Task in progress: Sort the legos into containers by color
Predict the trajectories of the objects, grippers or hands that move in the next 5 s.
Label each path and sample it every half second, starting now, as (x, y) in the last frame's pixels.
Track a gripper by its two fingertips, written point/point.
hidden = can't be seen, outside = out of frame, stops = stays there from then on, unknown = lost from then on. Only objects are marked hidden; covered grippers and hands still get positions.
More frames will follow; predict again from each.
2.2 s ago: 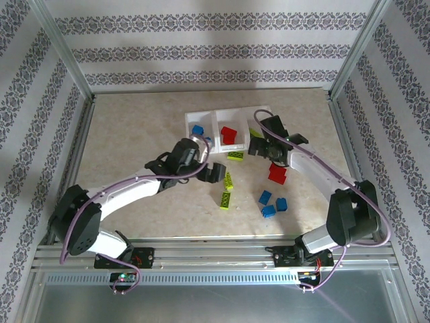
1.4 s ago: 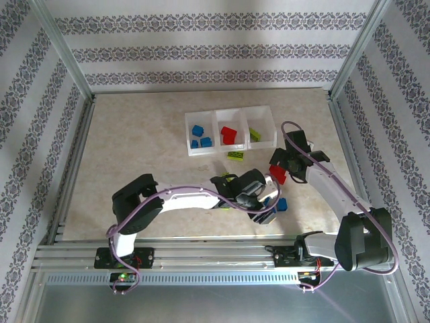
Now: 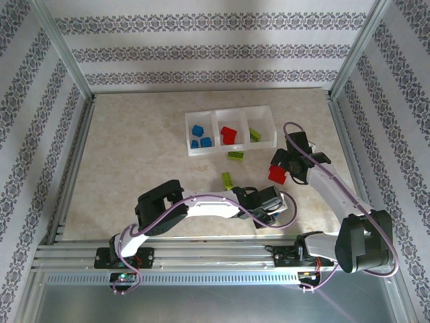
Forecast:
robot's left gripper: (266, 211)/(270, 220) (267, 210)/(270, 217) (261, 208)/(264, 215) (243, 183)/(248, 189) (214, 154)/(220, 157) (197, 129)/(204, 131) (199, 125)/(205, 127) (195, 125)/(205, 127) (185, 122)/(206, 125) (172, 132)/(196, 134) (167, 136)/(191, 137)
robot's right gripper: (280, 161)/(301, 172) (279, 161)/(301, 173) (279, 162)/(301, 174) (278, 162)/(299, 174) (275, 162)/(297, 173) (260, 163)/(282, 171) (241, 164)/(264, 168) (229, 161)/(251, 164) (225, 158)/(248, 160) (223, 155)/(244, 157) (226, 155)/(245, 157)

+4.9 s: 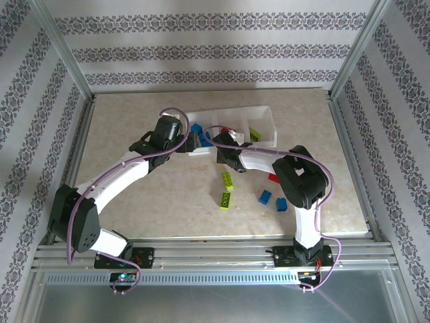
robot's left gripper: (167, 136)/(191, 137) (168, 138)/(192, 139) (167, 141)/(191, 141) (163, 139)/(188, 138) (163, 141)/(187, 140) (163, 141)/(187, 140) (164, 141)/(188, 140) (186, 152)/(209, 155) (243, 179)/(260, 192) (260, 190)/(274, 204) (259, 192)/(270, 204)
robot's right gripper: (226, 155)/(245, 157) (229, 155)/(243, 157) (235, 160)/(248, 162) (250, 143)/(264, 146) (261, 131)/(274, 135) (257, 129)/(273, 132) (258, 128)/(275, 132) (260, 124)/(283, 130) (278, 136)/(300, 146) (290, 147)/(311, 160) (290, 149)/(311, 162)

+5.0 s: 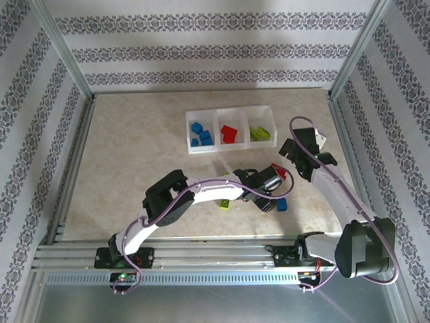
robot's left gripper: (259, 192)/(270, 204) (259, 193)/(265, 199) (245, 189)/(251, 194) (217, 158)/(224, 161) (203, 125)/(210, 127) (198, 122)/(205, 124) (195, 123)/(206, 125) (184, 121)/(204, 124) (165, 132)/(189, 134) (147, 137)/(172, 135) (138, 140)/(164, 136)
robot's right gripper: (290, 149)/(311, 162) (289, 151)/(310, 164) (287, 158)/(308, 170) (284, 160)/(305, 173) (277, 164)/(299, 175) (275, 165)/(297, 176) (272, 167)/(292, 176) (268, 165)/(287, 173) (267, 164)/(286, 172) (269, 166)/(288, 174) (266, 163)/(282, 170)

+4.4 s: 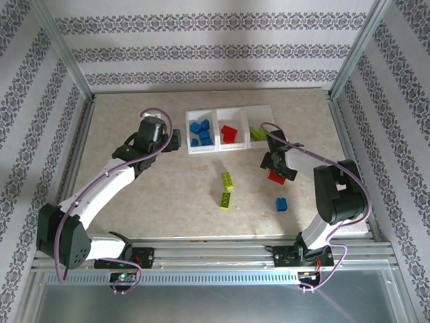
red lego brick: (277, 170) (275, 170) (273, 170) (271, 169) hidden hidden (233, 131) stops
robot's left gripper: (149, 136)/(174, 134) (139, 139)/(165, 135) stops
robot's right gripper: (269, 166)/(288, 174) (266, 164)/(283, 171) (264, 163)/(280, 168) (264, 166)/(278, 169) (255, 160)/(268, 162) (235, 130)/(248, 130) (227, 125)/(243, 123) (228, 123)/(245, 122) (238, 128)/(257, 128) (267, 158)/(288, 163) (268, 167)/(289, 174)

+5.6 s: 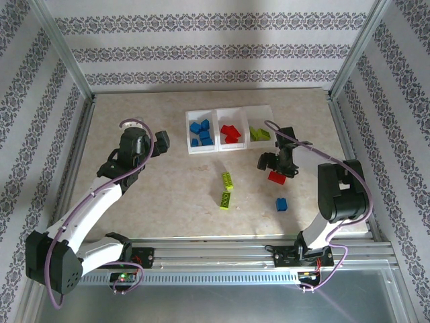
red lego brick: (277, 178) (274, 182) (269, 181) (258, 173) (242, 148) (227, 126) (227, 130) (227, 134) stops
robot's left gripper: (138, 141)/(162, 135) (138, 141)/(162, 135) (139, 144)/(163, 138) (140, 147)/(164, 141) (141, 147)/(165, 142) (141, 147)/(165, 142) (141, 147)/(165, 142) (141, 147)/(165, 142) (143, 149)/(166, 143) (146, 152)/(169, 147) (146, 177)/(168, 171)
robot's right gripper: (262, 167)/(281, 173) (261, 174)/(278, 179) (261, 181)/(274, 184) (254, 174)/(261, 175) (237, 143)/(243, 143) (229, 126)/(235, 126) (226, 120)/(237, 120) (228, 124)/(239, 123) (232, 146)/(246, 145) (230, 161)/(254, 159) (226, 172)/(250, 171)

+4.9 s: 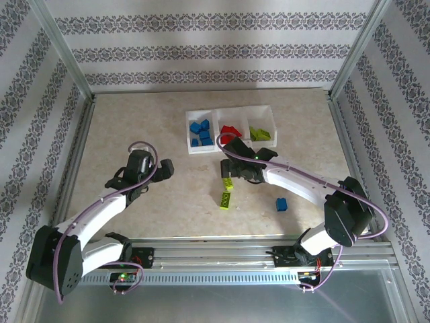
lime green lego brick: (228, 180) (227, 181) (226, 182) (226, 182) (229, 176) (242, 152) hidden hidden hidden hidden hidden
robot's left gripper: (146, 170)/(168, 165) (146, 180)/(167, 173) stops
robot's right gripper: (228, 169)/(252, 168) (222, 181)/(244, 178) (220, 183)/(234, 181) (221, 182)/(228, 181) (224, 178)/(230, 178) (240, 147)/(246, 148) (254, 121)/(260, 122) (254, 117)/(259, 118) (251, 116)/(260, 117) (254, 116)/(264, 117) (244, 140)/(256, 139)

